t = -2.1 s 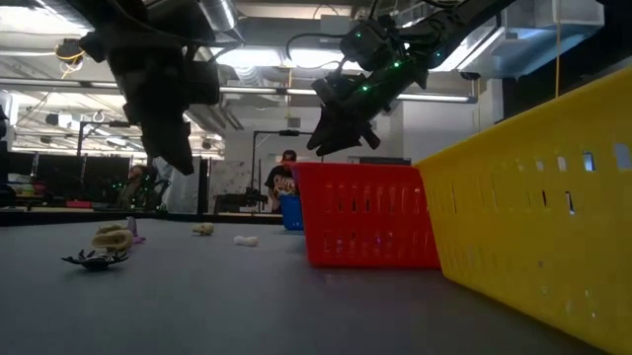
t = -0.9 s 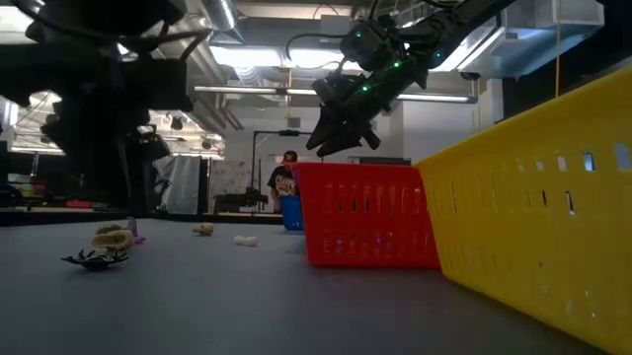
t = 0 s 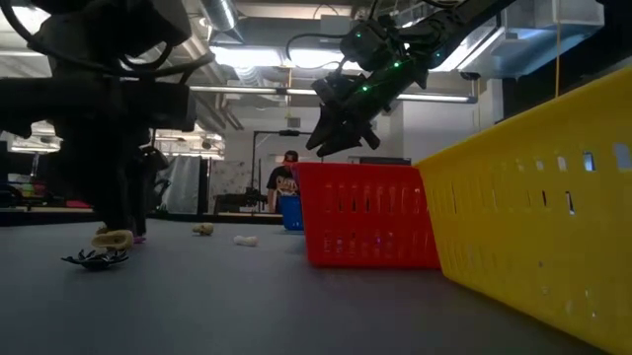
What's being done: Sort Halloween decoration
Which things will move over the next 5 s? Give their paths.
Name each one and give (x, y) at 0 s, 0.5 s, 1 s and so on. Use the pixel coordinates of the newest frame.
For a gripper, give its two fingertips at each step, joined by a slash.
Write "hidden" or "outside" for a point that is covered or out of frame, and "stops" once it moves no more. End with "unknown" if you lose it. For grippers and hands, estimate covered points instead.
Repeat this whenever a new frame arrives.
small purple toy: (136, 240) (136, 240) (136, 240) (144, 235) (193, 197) (299, 130) (337, 144) hidden hidden hidden hidden
robot's left gripper: (137, 234)/(122, 233) (133, 236)/(122, 235) (130, 236)/(126, 235) (128, 235)/(128, 235) (188, 194)/(188, 194) (311, 104)/(311, 104) (350, 123)/(350, 123) (347, 145)/(347, 140) stops
robot's right gripper: (308, 142)/(318, 149) (308, 142)/(318, 149) (308, 142)/(318, 149) (309, 142)/(318, 150) (328, 120)/(335, 128) (371, 131)/(377, 137) (402, 134)/(402, 139) (453, 142)/(445, 142) (486, 168)/(471, 167) (496, 225)/(479, 219) (487, 223)/(471, 217)

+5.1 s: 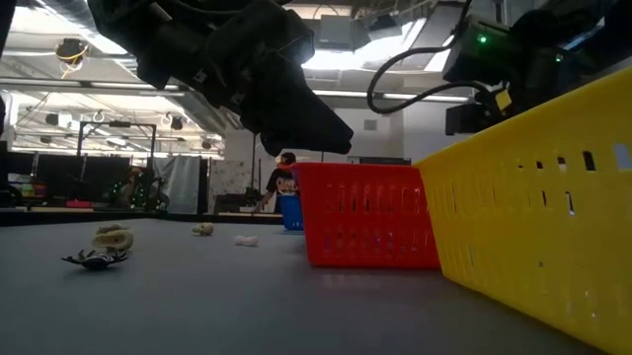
tan toy skull: hidden hidden hidden hidden hidden hidden (492, 59) (515, 12) (528, 8) (532, 14) (534, 15)
robot's left gripper: (348, 145)/(349, 136) (348, 145)/(349, 136) (348, 145)/(349, 136) (348, 145)/(349, 136) (348, 145)/(349, 136) (348, 144)/(349, 135) (349, 142)/(350, 136) (345, 91)/(345, 84) (320, 73)/(321, 67) (309, 95)/(310, 91) (303, 110)/(306, 105)
robot's right gripper: (488, 224)/(472, 218) (488, 226)/(472, 220) (495, 244)/(480, 236) (495, 244)/(481, 237) (492, 242)/(486, 240) (474, 186)/(468, 187) (506, 50)/(492, 61) outside outside outside outside

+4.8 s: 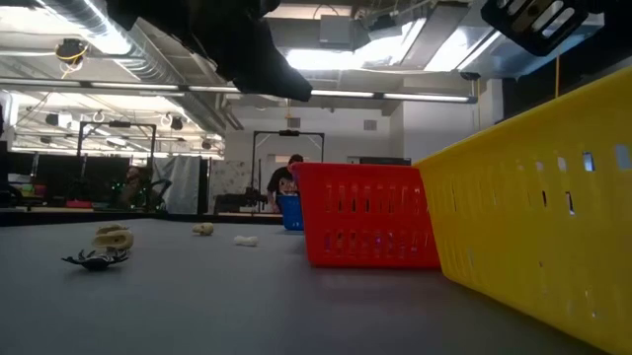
tan toy skull: (534, 15) (534, 15) (535, 15) (536, 16) (536, 16) (536, 16) (536, 16) (536, 16) (537, 16) (536, 15) (518, 8)
robot's left gripper: (309, 95)/(310, 91) (259, 162)/(260, 161) (228, 186)/(225, 187) (222, 206)/(219, 208) (209, 220)/(205, 224) (211, 230)/(207, 235) (208, 233)/(205, 236) (207, 234)/(205, 235) (222, 217)/(221, 217) (288, 112)/(287, 108) (337, 17)/(336, 9)

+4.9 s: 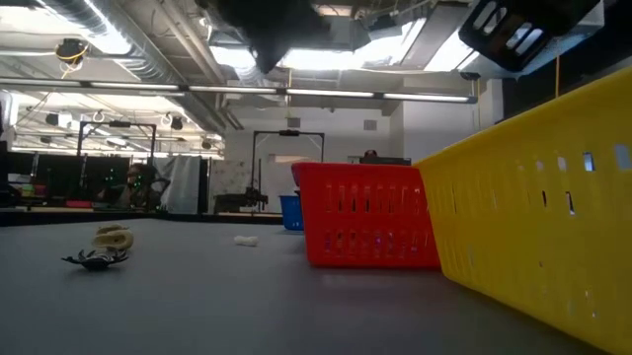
tan toy skull: (524, 9) (494, 3) (486, 8) hidden hidden hidden hidden hidden hidden hidden hidden
robot's left gripper: (326, 37)/(325, 31) outside outside outside outside (404, 15)/(405, 6) (402, 66)/(403, 61) (397, 80)/(399, 76) stops
robot's right gripper: outside outside outside outside outside/(611, 134) (621, 150)/(589, 156) (544, 175)/(526, 168) (539, 223)/(527, 215) (527, 228)/(516, 224) (523, 231)/(512, 228) (527, 244)/(517, 240)

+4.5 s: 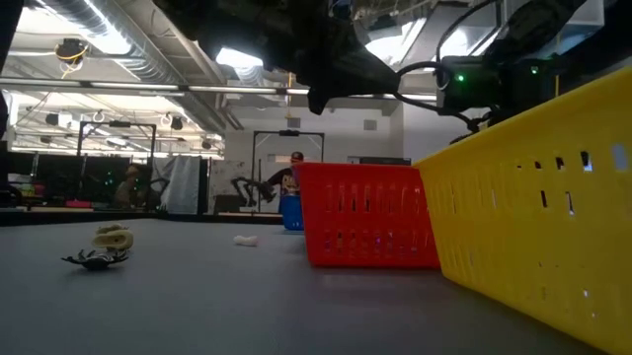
robot's left gripper: (396, 84)/(397, 80) (396, 84)/(397, 80) (396, 84)/(397, 80) (396, 84)/(397, 80) (396, 84)/(397, 80) (396, 83)/(397, 80) (359, 66)/(360, 63) (315, 38)/(315, 35) (283, 75)/(283, 73) (276, 84)/(273, 74) (272, 75)/(264, 58)
robot's right gripper: (523, 231)/(512, 228) (527, 244)/(517, 240) (523, 243)/(520, 242) (523, 243)/(520, 242) (501, 233)/(499, 232) (454, 191)/(453, 192) (399, 123)/(397, 126) (410, 68)/(405, 73) (415, 64)/(404, 74) (417, 61)/(395, 82) (435, 60)/(412, 82)

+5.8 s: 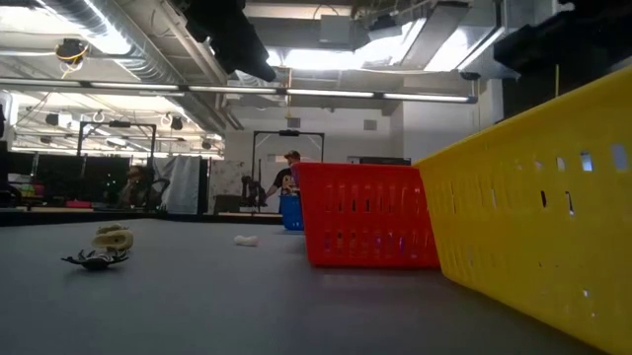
robot's right gripper: outside/(608, 110) outside outside outside outside outside outside outside outside (589, 168)/(563, 164) (567, 167)/(543, 163)

